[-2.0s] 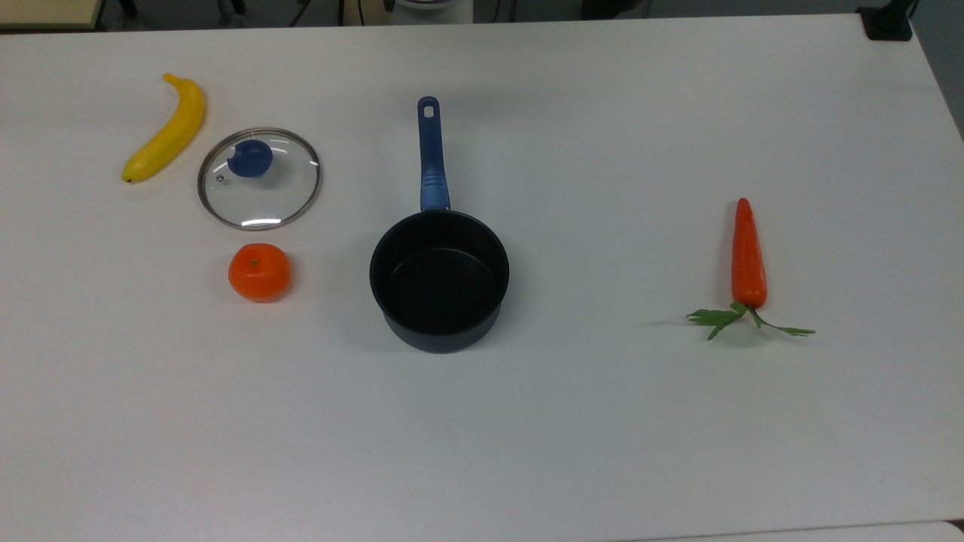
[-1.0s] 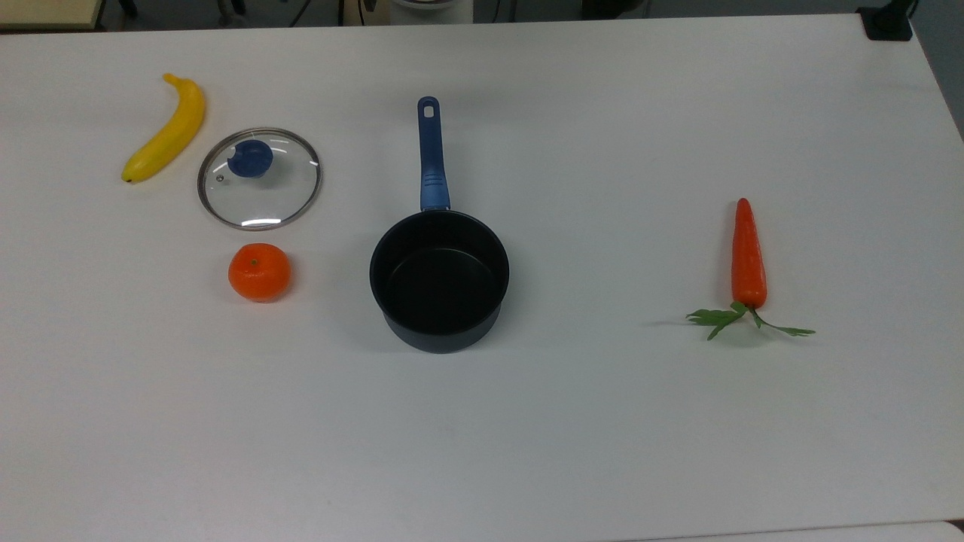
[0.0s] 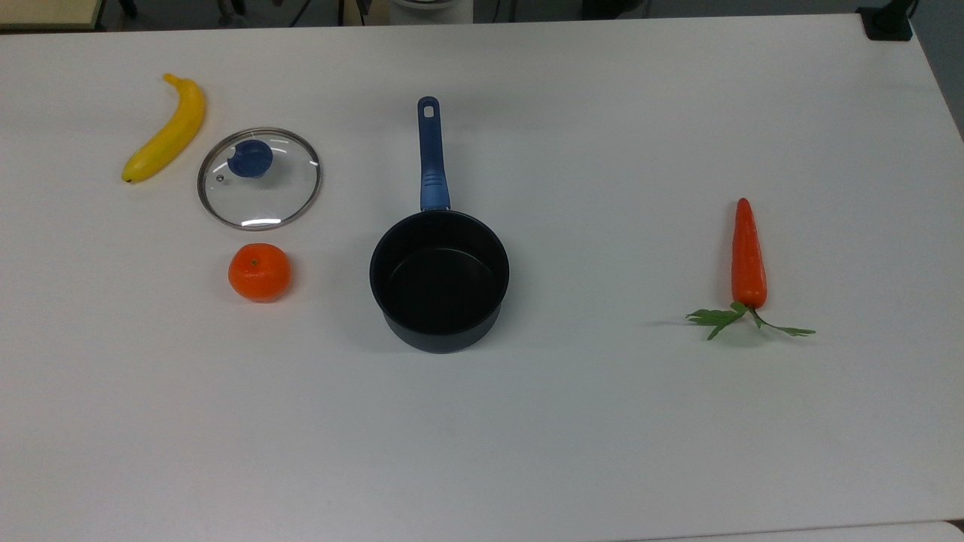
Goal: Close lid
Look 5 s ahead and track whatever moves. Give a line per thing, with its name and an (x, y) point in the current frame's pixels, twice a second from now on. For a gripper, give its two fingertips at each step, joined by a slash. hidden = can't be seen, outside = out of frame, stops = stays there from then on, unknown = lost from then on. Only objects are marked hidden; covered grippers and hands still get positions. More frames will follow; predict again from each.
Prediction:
gripper: (284, 1)/(363, 9) (270, 22)/(348, 28) (270, 59)/(344, 67) (268, 80)/(336, 91) (219, 120)/(275, 129) (207, 138)/(259, 145) (217, 154)/(267, 160) (216, 154)/(268, 160) (222, 156)/(274, 162) (229, 160)/(280, 165) (232, 162)/(286, 167)

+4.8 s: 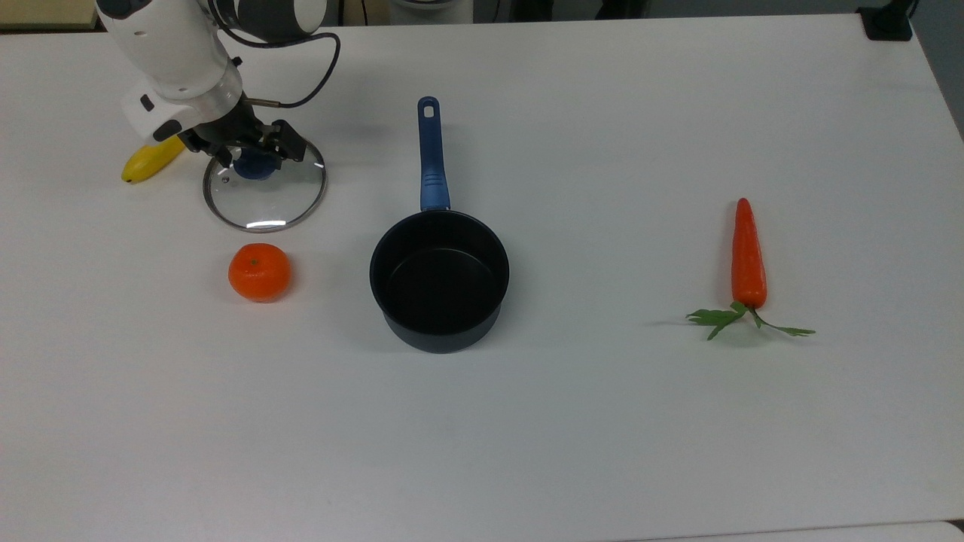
glass lid with blue knob: (265, 182) (265, 182) (262, 181) (255, 176) (259, 180) (293, 185) (400, 206) (437, 245) (433, 264) (437, 270) (440, 271)
gripper: (233, 162)/(285, 168) (232, 162)/(287, 168) (240, 165)/(282, 170) (237, 163)/(275, 168) (222, 157)/(261, 166) (276, 169)/(313, 183) (393, 178)/(431, 194) (424, 221)/(460, 241) (420, 243)/(454, 265) (427, 246)/(461, 268) (430, 248)/(464, 269)

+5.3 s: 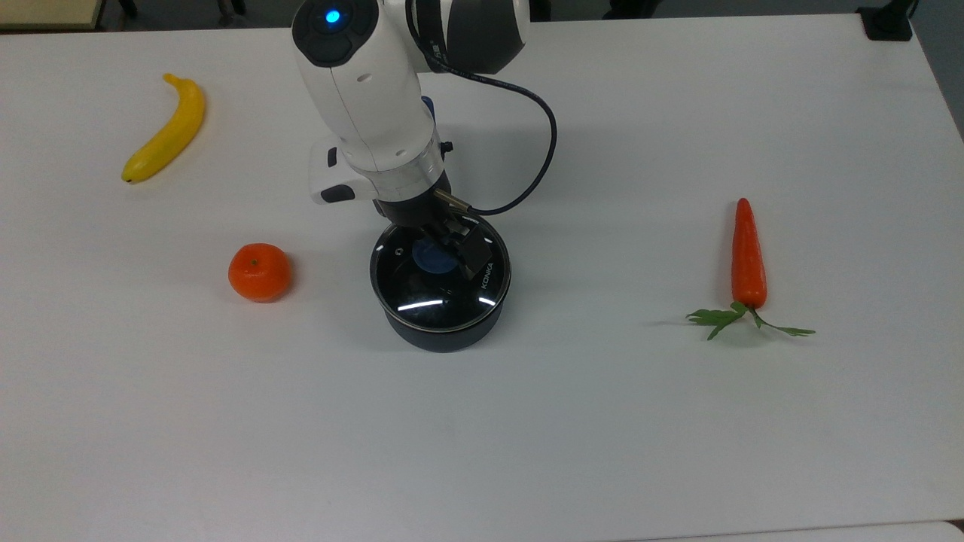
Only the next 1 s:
gripper: (419, 238)/(472, 271) (412, 197)/(477, 218) (356, 69)/(432, 71)

